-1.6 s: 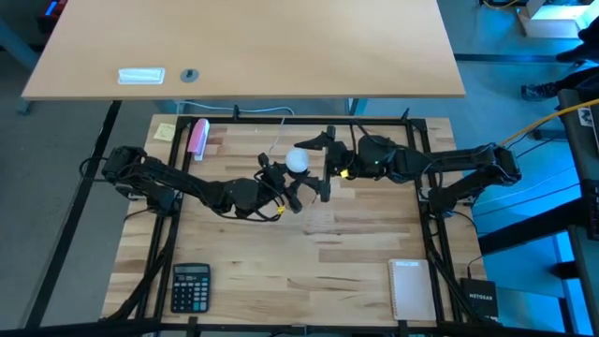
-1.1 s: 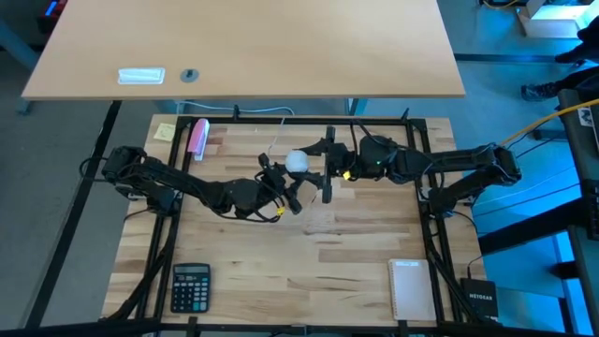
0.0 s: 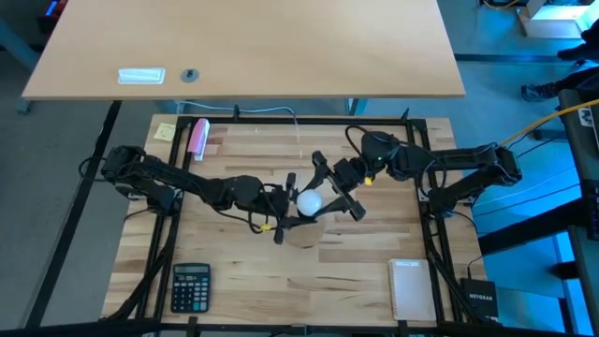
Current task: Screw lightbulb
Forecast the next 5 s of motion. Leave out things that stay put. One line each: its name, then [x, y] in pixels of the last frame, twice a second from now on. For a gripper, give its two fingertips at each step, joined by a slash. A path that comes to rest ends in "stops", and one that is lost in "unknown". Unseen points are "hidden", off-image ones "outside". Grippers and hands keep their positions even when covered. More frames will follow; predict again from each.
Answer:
white light bulb: [310, 202] [303, 195] [299, 189] [303, 182] [311, 177] [318, 181] [324, 184] [324, 189] stops
lamp with round wooden base: [305, 225] [307, 218] [308, 213] [309, 212] [307, 208] [299, 201] [291, 193] stops
robot's left gripper: [319, 208]/[317, 219] [319, 203]/[318, 214] [319, 195]/[319, 206] [319, 194]/[319, 205] [317, 189]/[319, 200] [307, 177]/[310, 186] [300, 173]/[304, 183] [284, 177]/[290, 193] [270, 182]/[277, 197] stops
robot's right gripper: [314, 216]/[302, 199] [301, 199]/[294, 170] [303, 200]/[297, 173] [297, 198]/[293, 176] [305, 187]/[303, 176] [317, 188]/[316, 177] [321, 193]/[321, 184] [324, 195]/[325, 186] [327, 197]/[329, 189] [327, 198]/[328, 190] [326, 202]/[330, 186]

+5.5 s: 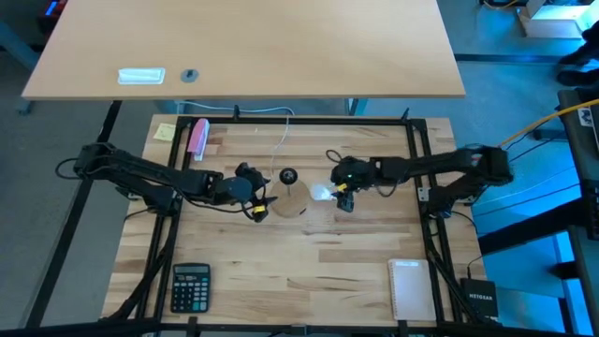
robot's left gripper: [270, 182]/[277, 197] [272, 178]/[275, 191] [252, 180]/[253, 184] [250, 180]/[252, 184] [243, 181]/[244, 186] [232, 177]/[233, 182] stops
robot's right gripper: [332, 195]/[335, 182] [343, 177]/[344, 171] [368, 168]/[369, 166] [369, 176]/[369, 173] [368, 182]/[368, 179] [373, 182]/[373, 179] [369, 179]/[370, 177] stops

